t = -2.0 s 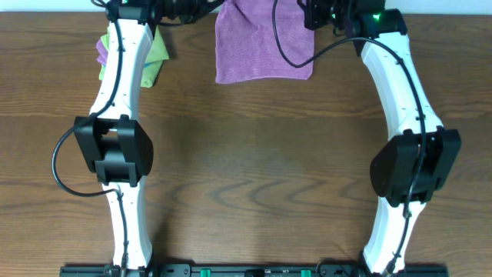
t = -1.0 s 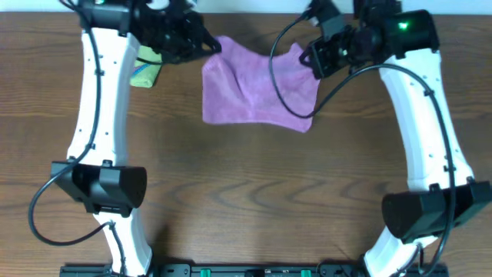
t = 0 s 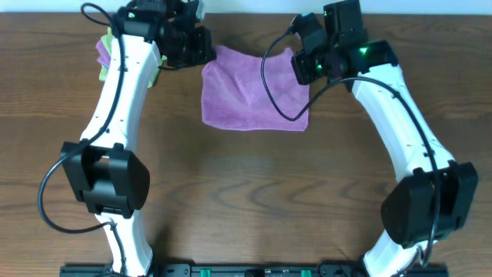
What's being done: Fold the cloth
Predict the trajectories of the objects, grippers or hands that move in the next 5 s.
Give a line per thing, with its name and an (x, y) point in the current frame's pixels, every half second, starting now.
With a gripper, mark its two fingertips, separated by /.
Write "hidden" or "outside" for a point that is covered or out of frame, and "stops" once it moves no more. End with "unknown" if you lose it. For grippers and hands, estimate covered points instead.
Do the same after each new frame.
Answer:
purple cloth: (254, 92) (254, 79) (254, 81) (255, 81) (255, 80) (256, 80) (255, 80) (255, 80) (255, 80) (255, 80) (256, 84)
robot's left gripper: (213, 53)/(214, 53) (215, 36)/(216, 36) (194, 37)/(222, 30) (172, 80)/(199, 65) (195, 108)/(216, 91) (214, 112)/(229, 97) (224, 111)/(224, 111) (221, 110)/(222, 110) (223, 110)/(223, 110) (223, 110)/(223, 110) (217, 107)/(218, 107)
robot's right gripper: (292, 59)/(292, 59) (292, 42)/(292, 42) (286, 43)/(318, 34) (326, 64)/(356, 71) (321, 79)/(344, 91) (319, 80)/(340, 92) (307, 91)/(328, 101) (299, 107)/(314, 121) (287, 104)/(300, 118) (286, 100)/(299, 114) (295, 120)/(295, 120)

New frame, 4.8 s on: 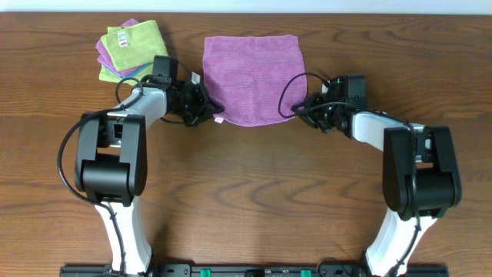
purple cloth: (254, 80) (258, 91) (257, 113) (255, 97) (254, 94) stops
robot's left gripper: (222, 109)/(222, 109) (218, 119)/(218, 119) (212, 134)/(213, 134) (207, 105)/(207, 105) (210, 91)/(211, 90) (210, 80)/(210, 79) (209, 78)/(209, 78) (203, 82)/(211, 77) (196, 65)/(203, 60) (231, 72)/(231, 72) (219, 84)/(219, 84)
robot's right gripper: (294, 113)/(295, 114) (300, 139)/(300, 139) (306, 155)/(306, 155) (307, 117)/(307, 117) (303, 94)/(303, 94) (302, 88)/(302, 88) (302, 82)/(302, 82) (298, 83)/(309, 83) (301, 81)/(321, 81) (312, 85)/(335, 101) (305, 86)/(323, 105)

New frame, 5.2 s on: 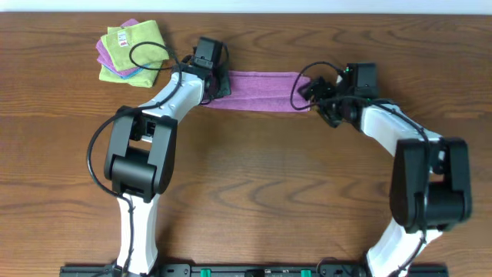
purple cloth: (255, 91) (255, 89) (255, 88) (244, 87) (237, 86) (231, 85) (228, 87) (225, 88) stops
robot's left gripper: (218, 89)/(219, 88) (218, 89)/(218, 89) (217, 90)/(218, 90) (217, 90)/(218, 90) (217, 88)/(218, 88) (199, 63)/(199, 63) (174, 64)/(174, 64) (160, 57)/(160, 57) (156, 57)/(158, 57) (153, 53)/(155, 53) (153, 53)/(155, 53)
robot's right gripper: (299, 90)/(316, 110) (284, 89)/(293, 99) (288, 87)/(288, 87) (259, 83)/(259, 83) (243, 76)/(243, 76) (241, 74)/(241, 74) (228, 80)/(228, 80) (208, 92)/(221, 90) (196, 97)/(209, 94) (217, 76)/(231, 75) (206, 91)/(220, 89)

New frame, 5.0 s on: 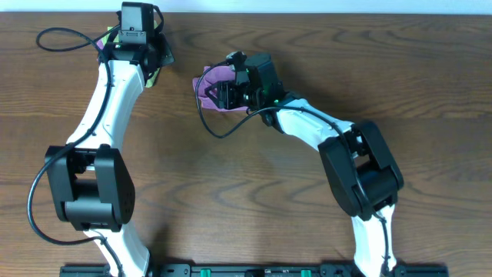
purple cloth: (224, 88) (224, 89) (224, 89) (224, 89) (224, 89) (224, 89) (226, 88) (234, 84) (197, 57) (141, 24) (137, 27)
robot's left gripper: (153, 53)/(155, 53) (153, 53)/(154, 52) (147, 53)/(152, 51) (133, 78)/(163, 61) (172, 117)/(191, 94) (202, 117)/(218, 94) (207, 108)/(215, 96) (220, 92)/(221, 92) (191, 35)/(191, 35) (135, 16)/(136, 15) (130, 23)/(130, 22)
robot's right gripper: (206, 91)/(220, 89) (199, 104)/(213, 101) (190, 108)/(202, 105) (258, 73)/(287, 67) (376, 107)/(407, 108) (379, 127)/(406, 134) stops

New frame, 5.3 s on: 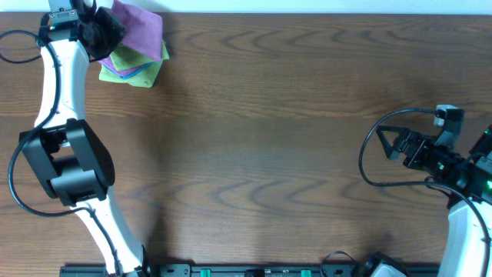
purple cloth: (135, 29) (135, 38) (131, 41) (129, 41) (129, 41) (129, 41) (125, 39) (114, 40) (114, 41) (121, 41) (122, 41)
robot's left gripper: (120, 34)/(120, 34) (111, 49)/(120, 42) (90, 59)/(114, 41) (70, 44)/(97, 23) (82, 34)/(108, 12) (113, 23)/(134, 13) (128, 31)/(132, 28) (119, 37)/(137, 25) (95, 12)/outside (99, 3)/outside (103, 23)/(137, 9)

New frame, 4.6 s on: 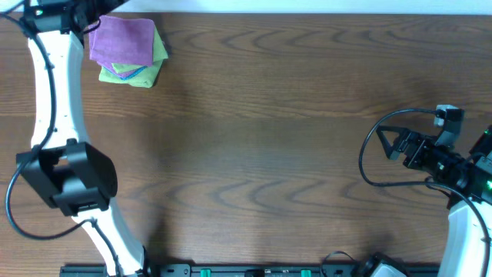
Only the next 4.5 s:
robot's left gripper: outside (105, 35)/(139, 23) (103, 73)/(143, 73) (124, 153)/(163, 157) (134, 190)/(171, 195) (121, 198)/(159, 197) stops
robot's right gripper: (379, 127)/(406, 134) (379, 127)/(406, 134) (379, 127)/(406, 134) (379, 127)/(406, 134) (379, 127)/(406, 134) (379, 127)/(406, 134) (379, 127)/(406, 134) (379, 128)/(406, 136) (344, 151)/(381, 149) (339, 172)/(378, 168)

